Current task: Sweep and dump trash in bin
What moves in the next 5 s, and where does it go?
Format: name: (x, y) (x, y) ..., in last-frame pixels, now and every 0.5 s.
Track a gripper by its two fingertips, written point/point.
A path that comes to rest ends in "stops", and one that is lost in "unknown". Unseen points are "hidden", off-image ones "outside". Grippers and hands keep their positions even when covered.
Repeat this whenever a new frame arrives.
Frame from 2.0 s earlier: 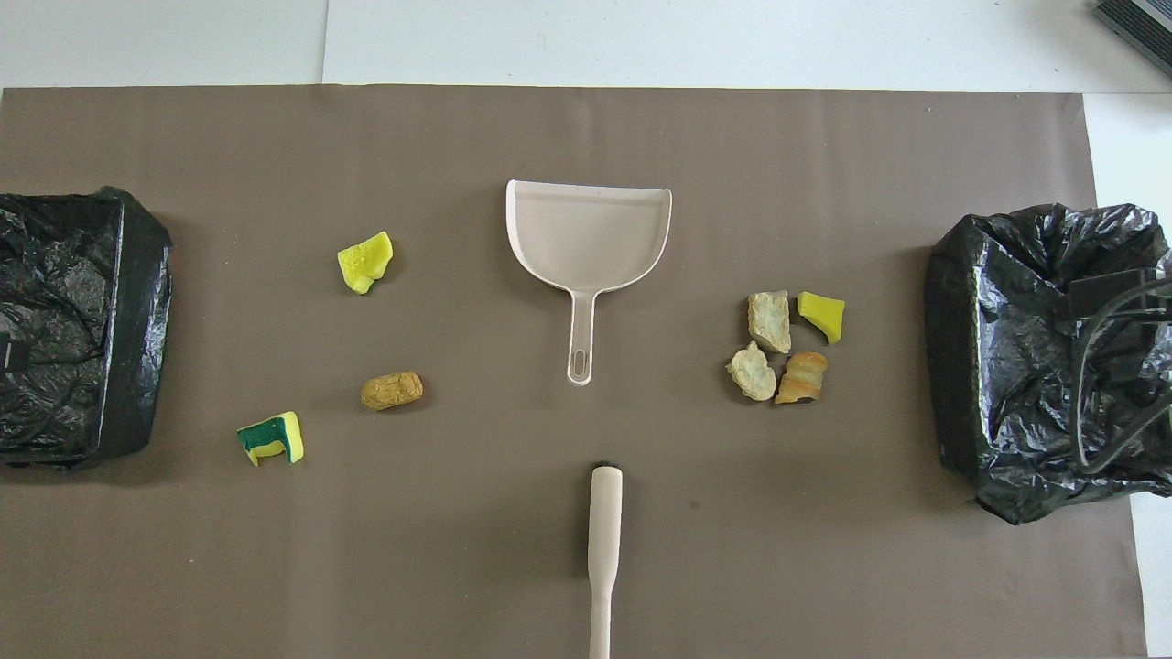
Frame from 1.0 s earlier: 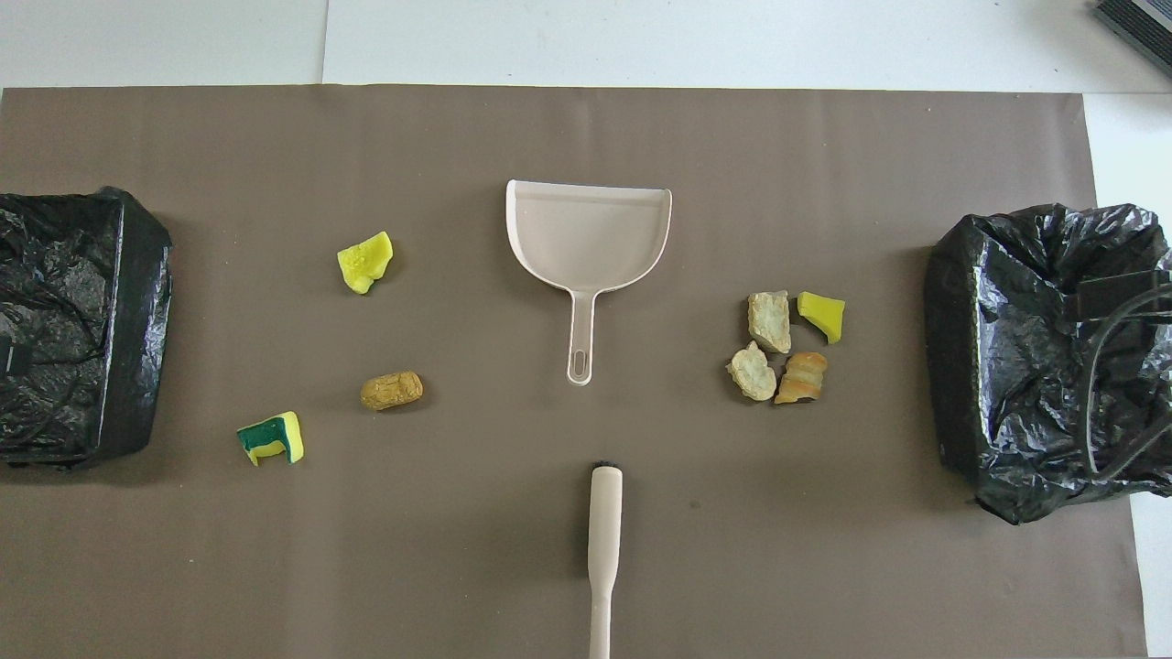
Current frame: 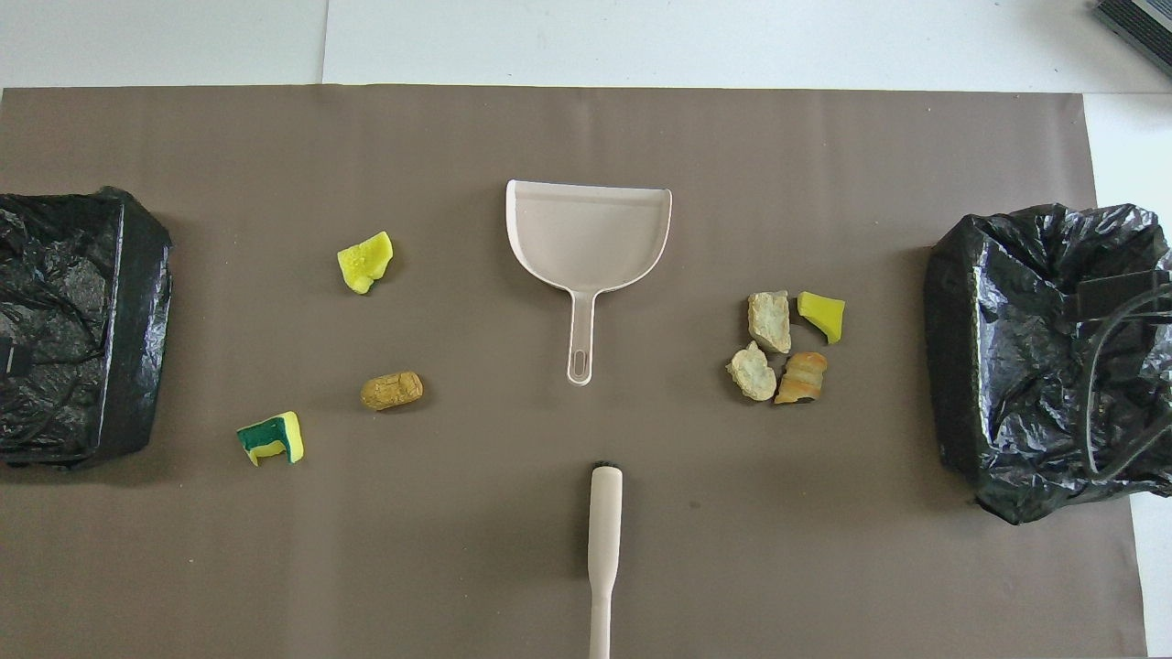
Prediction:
robot's left gripper: (13, 361)/outside (15, 363)/outside (14, 363)/outside (70, 370)/outside (276, 424)/(163, 401) (459, 483)/(363, 465) (574, 561)/(489, 547) (621, 603)/(547, 595) (632, 617)/(560, 610) (624, 639)/(563, 631) (602, 630)/(583, 628)
robot's right gripper: outside/(1079, 303) outside/(1079, 303) outside/(1079, 303) outside/(1079, 303) outside/(1079, 303) outside/(1075, 310) (1139, 337)/(1035, 341) (973, 328)/(888, 328) (852, 304)/(776, 298) (747, 291)/(675, 276) (645, 320)/(576, 306)

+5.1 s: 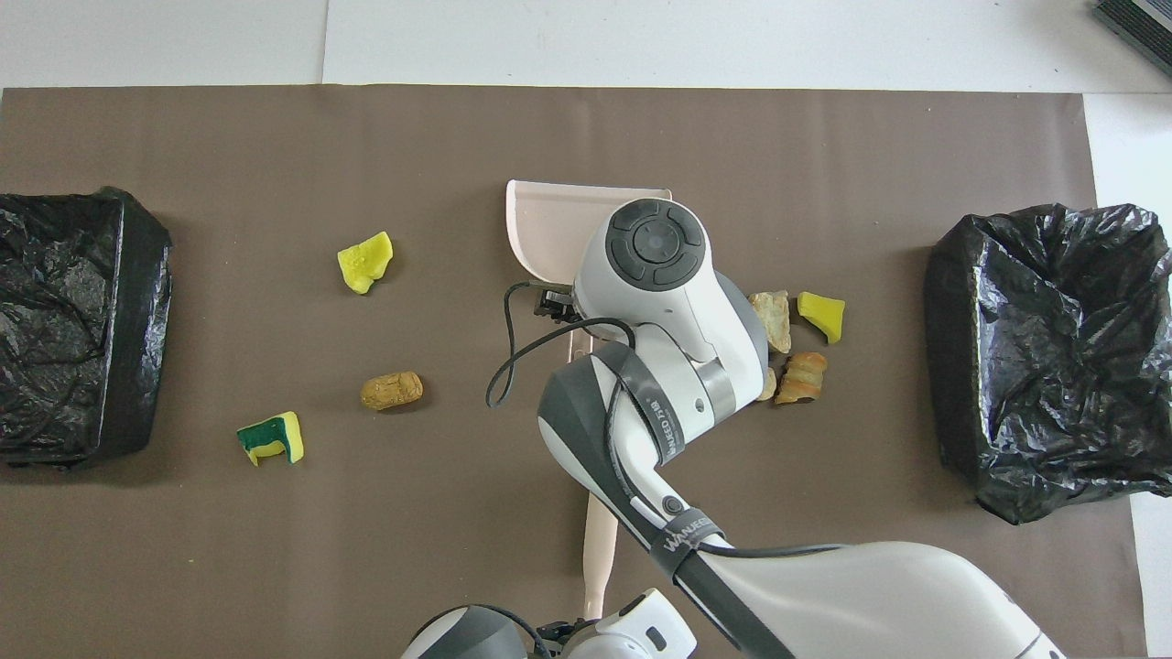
beige dustpan: (588, 253) (588, 253) (591, 253) (601, 261) (615, 281) (636, 314) (636, 353) (604, 347) (579, 349) stops
beige hand brush: (597, 567) (590, 556) (541, 512) (424, 440) (281, 377) (226, 382) (169, 411) (201, 444) (255, 467) (324, 426) (362, 409)
green and yellow sponge piece: (271, 438) (271, 438) (271, 438) (271, 438) (271, 438) (271, 438) (271, 438) (277, 437) (292, 434) (337, 410) (376, 391)
brown nugget: (392, 390) (392, 390) (392, 390) (392, 390) (392, 390) (392, 390) (392, 390) (392, 390) (392, 390) (392, 390) (429, 382)
robot's left gripper: (601, 628)/(582, 626) (584, 613)/(564, 612) (532, 573)/(512, 573) (410, 472)/(389, 473) (255, 421)/(233, 424) (191, 437)/(169, 442) (174, 456)/(153, 462) (209, 502)/(189, 510) (278, 508)/(259, 518) (360, 461)/(344, 471) (417, 443)/(400, 452)
robot's right gripper: (633, 326)/(564, 312) (621, 331)/(557, 320) (602, 331)/(576, 327) (619, 331)/(596, 332) (707, 320)/(687, 337) (734, 362)/(721, 386) (707, 370)/(698, 393) (682, 368)/(673, 391) (677, 361)/(670, 392) (678, 366)/(670, 405) (683, 373)/(680, 397)

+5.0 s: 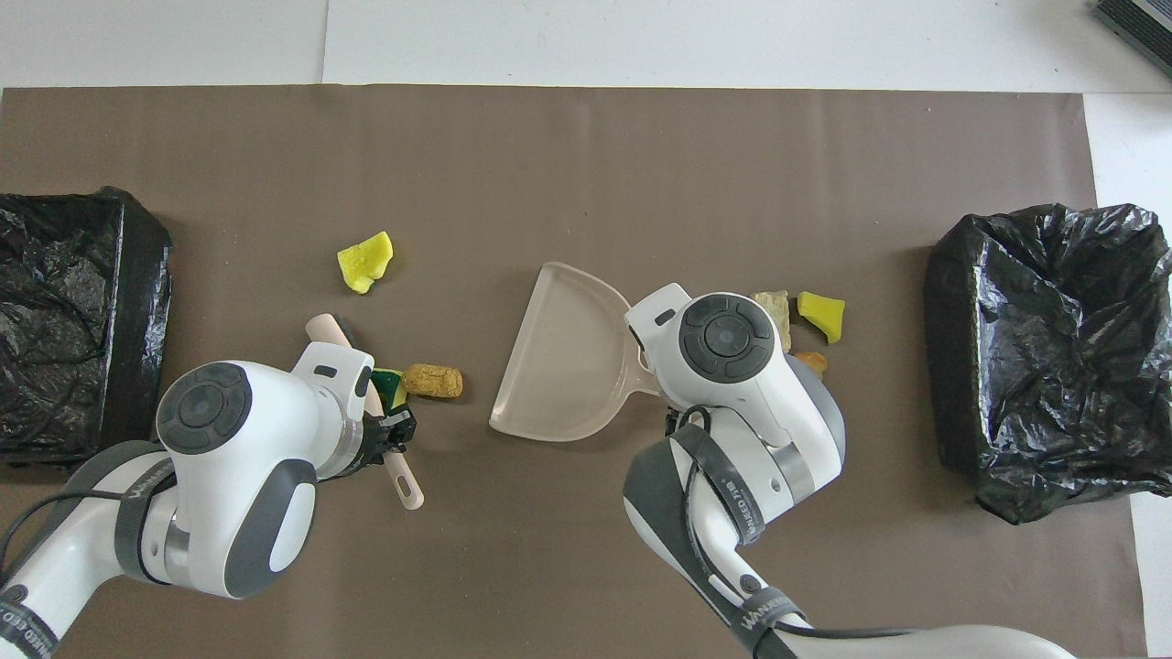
beige dustpan: (575, 359) (584, 362) (588, 366) (572, 369) (548, 368) (529, 359) (526, 359) (526, 359) (527, 359) (570, 333) (690, 279)
beige hand brush: (364, 408) (459, 423) (515, 417) (414, 345) (317, 295) (288, 291) (344, 324) (419, 365) (435, 375) (389, 368) (422, 411)
yellow sponge piece: (364, 262) (364, 262) (364, 262) (364, 262) (364, 262) (372, 265) (420, 291) (490, 326) (527, 340) (566, 313) (681, 258)
green and yellow sponge piece: (379, 390) (481, 388) (554, 411) (540, 411) (517, 408) (496, 397) (493, 397) (500, 399) (508, 401) (547, 377) (662, 329)
brown nugget: (432, 381) (519, 363) (551, 364) (538, 364) (517, 361) (500, 350) (498, 350) (525, 366) (553, 381) (596, 357) (715, 307)
robot's left gripper: (422, 443)/(406, 452) (508, 472)/(490, 477) (532, 469)/(513, 471) (411, 389)/(391, 390) (275, 328)/(254, 325) (271, 336)/(253, 329) (317, 369)/(303, 358) (413, 423)/(399, 412) (413, 417)/(396, 408) (369, 411)/(350, 405) (435, 468)/(414, 466)
robot's right gripper: (684, 373)/(680, 397) (689, 361)/(686, 385) (689, 366)/(686, 389) (680, 369)/(675, 392) (657, 380)/(652, 403) (632, 375)/(625, 397) (631, 376)/(623, 398) (631, 376)/(623, 398) (631, 376)/(623, 398) (660, 359)/(651, 382) (833, 296)/(824, 321)

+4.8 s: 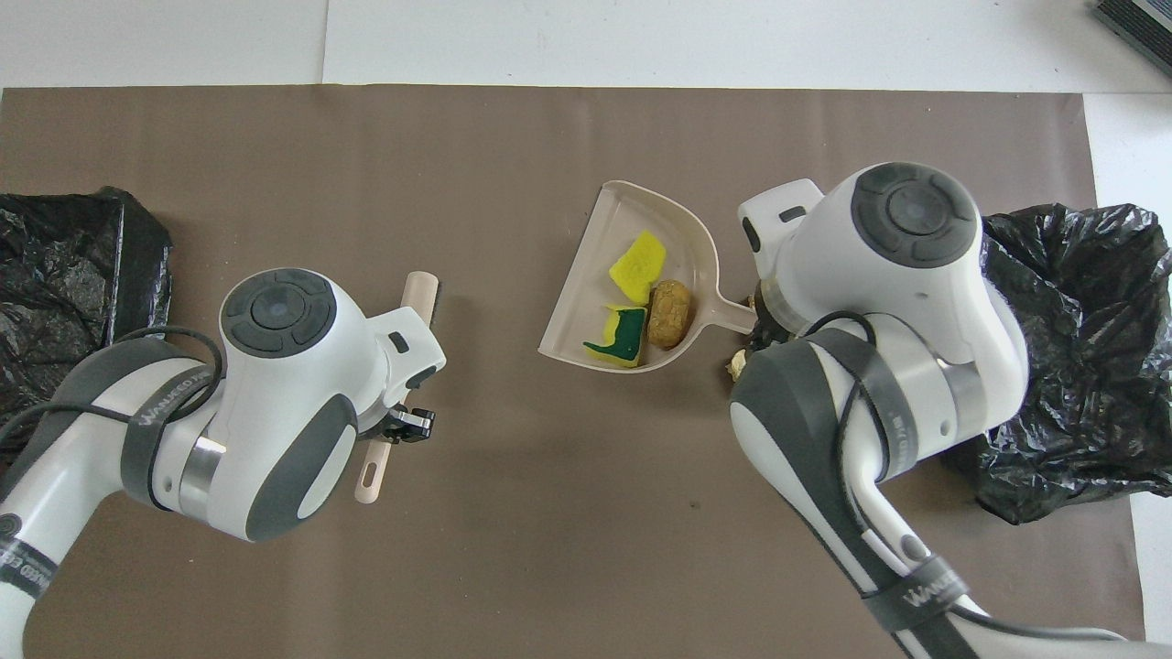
beige dustpan: (643, 286) (777, 266) (990, 293) (1084, 353) (1112, 378) (1134, 366) (1123, 348) (893, 263) (754, 234) (644, 218) (585, 224)
beige hand brush: (397, 384) (468, 461) (550, 541) (565, 565) (575, 575) stops
yellow sponge piece: (637, 265) (763, 245) (950, 274) (1030, 330) (1015, 356) (1017, 347) stops
green and yellow sponge piece: (617, 335) (744, 319) (946, 345) (1054, 399) (1055, 430) (1056, 427) (1057, 427) hidden (1057, 427) stops
brown nugget: (670, 313) (799, 295) (1003, 316) (1083, 357) (1064, 380) (1017, 393) (1002, 394) stops
robot's left gripper: (393, 431)/(372, 428) (506, 543)/(485, 543) (580, 627)/(560, 628) (579, 635)/(559, 636) (604, 628)/(532, 630) (564, 519)/(489, 517) (430, 399)/(343, 385) (209, 328)/(103, 305) (147, 310)/(35, 282) (111, 300)/outside (113, 307)/outside
robot's right gripper: (761, 313)/(752, 337) (980, 283)/(975, 309) outside outside outside outside outside (1048, 274)/(1038, 305) (802, 300)/(780, 317) (658, 300)/(633, 302) (580, 303)/(557, 302)

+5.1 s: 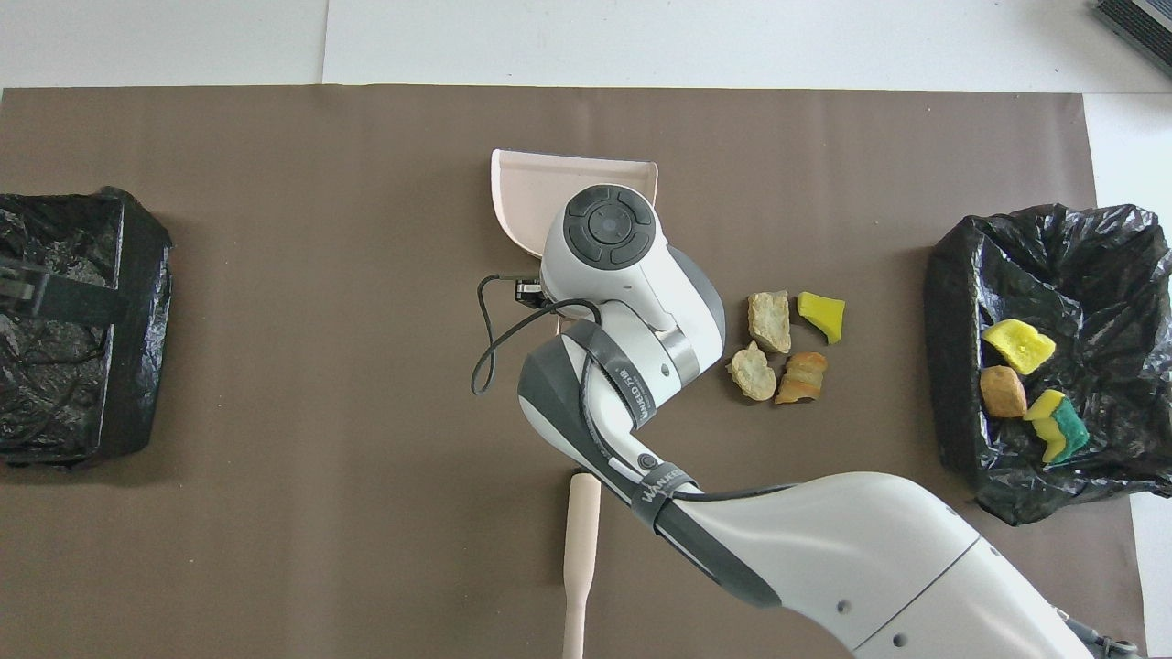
beige dustpan: (571, 225) (571, 231) (571, 231) (571, 231) (571, 231) (571, 231) (576, 231) (585, 231) (574, 227) (532, 234) (525, 278)
beige hand brush: (580, 573) (580, 573) (580, 573) (580, 573) (580, 573) (580, 573) (593, 566) (618, 554) (682, 529) (755, 490) (878, 407)
robot's left gripper: (113, 308)/outside (115, 311)/(2, 288) (143, 296)/(31, 268) (385, 251)/(298, 218) (544, 266)/(471, 246) (585, 286)/(518, 271) (594, 281)/(531, 271) (585, 292)/(562, 288) (572, 288)/(549, 284) (500, 312)/(477, 300) (466, 327)/(451, 307)
robot's right gripper: (580, 305)/(557, 304) (608, 339)/(541, 336) (618, 490)/(537, 490) (623, 611)/(550, 606) (621, 634)/(551, 628) (603, 639)/(561, 636) (589, 634)/(571, 634) (625, 624)/(605, 624) (697, 602)/(676, 603) (809, 533)/(788, 534) (935, 454)/(915, 459)

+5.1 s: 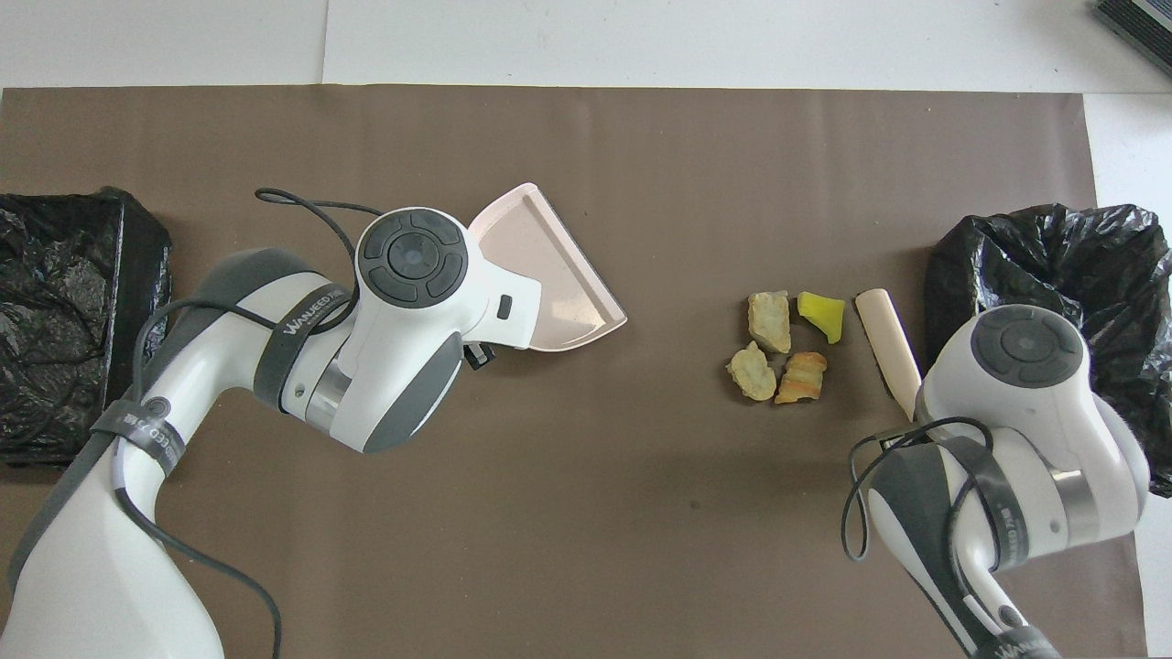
beige dustpan: (524, 289) (533, 298) (547, 323) (549, 337) stops
beige hand brush: (906, 388) (874, 363) (786, 378) (786, 387) (862, 415) (810, 447) (714, 461) (640, 461) (713, 400) (784, 348) (745, 394)
small yellow sponge wedge: (822, 315) (815, 313) (742, 316) (719, 317) (747, 309) (747, 309) (747, 309) (747, 309) (747, 309) (729, 316) (689, 329)
pale oblong bread chunk: (769, 320) (769, 320) (713, 326) (684, 329) (698, 324) (701, 323) (699, 323) (701, 322) (702, 322) (688, 325) (656, 331)
pale round bread chunk: (751, 372) (751, 372) (725, 389) (703, 401) (703, 401) (702, 400) (664, 390) (617, 380) (632, 382) (655, 384) (654, 384)
orange striped bread piece: (800, 377) (800, 377) (763, 395) (739, 413) (747, 416) (742, 414) (668, 392) (584, 366) stops
robot's left gripper: (463, 330)/(449, 309) (470, 337)/(459, 316) (474, 356)/(468, 333) (473, 363)/(467, 340) stops
robot's right gripper: (941, 439)/(921, 445) (906, 406)/(888, 412) (779, 434)/(761, 437) (823, 432)/(803, 433) (895, 477)/(874, 480) (780, 515)/(761, 515) (671, 536)/(653, 533) (663, 507)/(643, 504) (780, 415)/(759, 419) (852, 388)/(834, 395) (725, 463)/(708, 468)

